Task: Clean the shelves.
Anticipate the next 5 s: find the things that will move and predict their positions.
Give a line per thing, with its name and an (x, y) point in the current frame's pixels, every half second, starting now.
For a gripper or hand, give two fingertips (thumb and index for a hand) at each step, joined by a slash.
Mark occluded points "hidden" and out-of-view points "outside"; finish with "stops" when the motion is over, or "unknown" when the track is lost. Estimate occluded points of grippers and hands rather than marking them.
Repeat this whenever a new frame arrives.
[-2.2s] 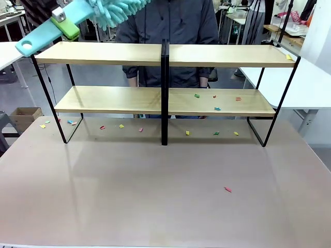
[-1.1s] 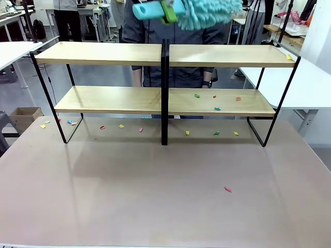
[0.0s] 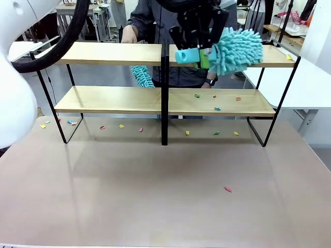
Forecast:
turquoise microfiber duster: (223, 52) (241, 57) (248, 56) (253, 59) (253, 60) (247, 41) (244, 44) (242, 55) (248, 60) (267, 51) (267, 34)
turquoise microfiber duster: (142, 72) (141, 102) (100, 106) (95, 99) (114, 103) (92, 102) (114, 105) (150, 109) hidden hidden hidden
yellow paper scrap: (289, 57) (289, 57) (289, 57) hidden hidden (289, 57) (289, 57) (289, 57) (289, 57) (268, 96) (263, 105)
red paper scrap: (102, 127) (102, 127) hidden (79, 128) stops
yellow paper scrap: (122, 126) (122, 126) hidden (66, 125) stops
pink paper scrap: (141, 130) (141, 130) hidden (52, 128) (52, 128) (52, 128) hidden hidden hidden (52, 128) (52, 128)
hand on the left: (134, 45)/(129, 50) (142, 77)/(137, 80) (118, 84)/(111, 85) (118, 84)/(110, 83) (129, 85)/(123, 86) (116, 85)/(108, 84) (131, 89)/(124, 90) (154, 95)/(150, 99) (152, 108)/(149, 113) (148, 112)/(145, 118) (152, 111)/(149, 117)
hand on the right: (201, 95)/(203, 101) (205, 93)/(207, 99) (205, 93)/(207, 99) (206, 93)/(208, 99) (209, 93)/(211, 99) (211, 93)/(213, 99) (211, 97)/(213, 102) (211, 101)/(214, 106) (211, 110)/(213, 115) (214, 113)/(216, 118) (216, 109)/(218, 114)
robot's left gripper: (204, 69)/(200, 70) (220, 78)/(215, 79) (229, 75)/(225, 76) (234, 81)/(229, 82) (233, 81)/(229, 82) (231, 61)/(227, 62) (223, 78)/(219, 78) (225, 86)/(220, 86) (227, 90)/(222, 89) (235, 83)/(231, 82) (242, 65)/(238, 64)

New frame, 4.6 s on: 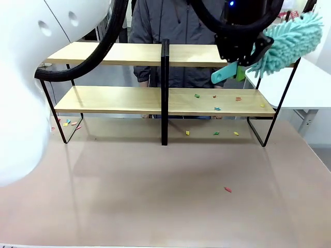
turquoise microfiber duster: (272, 48) (266, 30) (234, 10) (193, 13) (135, 45) (100, 74) (74, 79) (39, 74) (10, 70) hidden hidden
turquoise microfiber duster: hidden hidden (171, 111) (176, 110) (172, 87) (170, 76) (177, 87) (185, 102) (194, 114) (205, 115) (217, 114)
yellow paper scrap: (188, 133) (188, 133) (188, 133) (188, 133) (188, 133) (188, 133) (190, 133) (194, 133) (197, 134) hidden hidden
hand on the left: (148, 113)/(144, 118) (153, 111)/(151, 117) (163, 103)/(160, 108) (172, 90)/(169, 95) (172, 61)/(168, 65) (173, 44)/(168, 48) (180, 55)/(175, 58) (191, 74)/(185, 76) (200, 90)/(193, 90) (205, 90)/(198, 91) (213, 90)/(205, 91)
hand on the right: (215, 114)/(217, 118) (216, 107)/(218, 112) (217, 97)/(219, 103) (222, 93)/(224, 98) (225, 93)/(227, 99) (225, 93)/(227, 99) stops
robot's left gripper: (239, 80)/(235, 78) (240, 61)/(236, 60) (209, 24)/(206, 23) (160, 32)/(156, 32) (77, 53)/(76, 53) (55, 100)/(53, 100) (57, 117)/(55, 116) (39, 119)/(38, 118) outside outside outside

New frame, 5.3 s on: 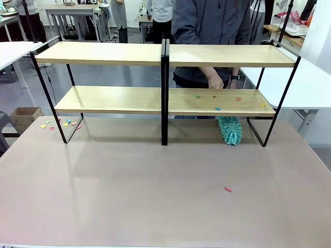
turquoise microfiber duster: hidden hidden hidden hidden (45, 146) (122, 147) (166, 138) (169, 138) (201, 119) (201, 108) (196, 111)
turquoise microfiber duster: (226, 114) (238, 114) (238, 113) (238, 113) (237, 111) (234, 106) hidden hidden hidden hidden hidden
hand on the left: (219, 89)/(211, 91) (228, 90)/(221, 91) (228, 89)/(221, 91) (227, 88)/(220, 90) (226, 87)/(220, 89) (217, 83)/(212, 88) (185, 88)/(180, 91) (162, 101)/(158, 105) (154, 111)/(150, 116) (152, 115)/(147, 117) (154, 115)/(149, 117)
hand on the right: (228, 93)/(230, 99) (227, 92)/(229, 98) (227, 92)/(229, 98) (227, 92)/(229, 98) (227, 92)/(229, 98) (227, 93)/(229, 98) (226, 94)/(228, 99) (221, 98)/(223, 104) (216, 107)/(219, 113) (215, 113)/(218, 117) (215, 110)/(218, 115)
robot's left gripper: outside outside outside outside outside (89, 198)/(87, 196) (143, 184)/(139, 183) (156, 183)/(152, 182) (194, 156)/(189, 156) (204, 131)/(199, 132) (198, 134)/(194, 134)

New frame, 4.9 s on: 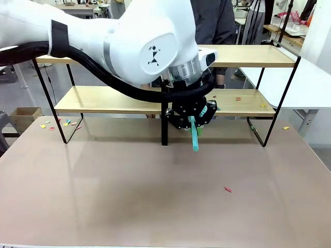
turquoise microfiber duster: (195, 111) (200, 111) (203, 106) (209, 106) (228, 106) (241, 110) (252, 110) (251, 108) (235, 113) (206, 124) (172, 135)
yellow paper scrap: (263, 105) (263, 105) (263, 105) (263, 105) (263, 105) (264, 106) (262, 133) (261, 144) stops
small red paper scrap: (215, 97) hidden hidden hidden hidden hidden hidden (263, 151) stops
orange paper scrap: (238, 99) (238, 99) (238, 99) (238, 99) hidden (261, 105) hidden (254, 139) stops
blue paper scrap: (218, 109) hidden hidden hidden hidden hidden (238, 156) stops
robot's left gripper: (199, 133)/(195, 134) (202, 136)/(199, 136) (207, 130)/(203, 131) (213, 131)/(209, 131) (231, 133)/(227, 133) (234, 136)/(230, 135) (236, 132)/(232, 131) (227, 130)/(224, 129) (217, 130)/(213, 128) (162, 158)/(159, 156) (71, 209)/(71, 205)

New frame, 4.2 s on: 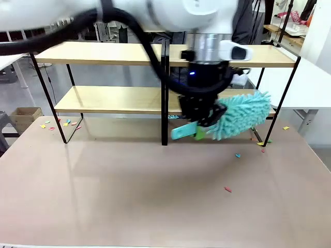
turquoise microfiber duster: (227, 117) (192, 128) (158, 139) (124, 150) (103, 157) (92, 148) (65, 126) (41, 103) (17, 79) (8, 71) (16, 98)
robot's left gripper: (202, 137)/(198, 135) (122, 182)/(120, 180) (68, 210)/(67, 207) (68, 210)/(67, 207) (68, 210)/(67, 207) (53, 209)/(52, 206) outside outside outside outside outside

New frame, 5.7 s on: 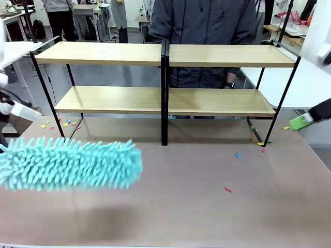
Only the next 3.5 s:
turquoise microfiber duster: (36, 165) (48, 164) (59, 163) (70, 164) (79, 169) (90, 182) stops
robot's left gripper: outside outside (4, 189)/(8, 189) (19, 185)/(21, 185) (23, 180)/(27, 182) (7, 154)/(12, 158) (13, 112)/(32, 129) (39, 111)/(60, 130)
robot's right gripper: (297, 125)/(293, 125) (287, 149)/(277, 139) (296, 161)/(288, 139) (290, 160)/(281, 141) stops

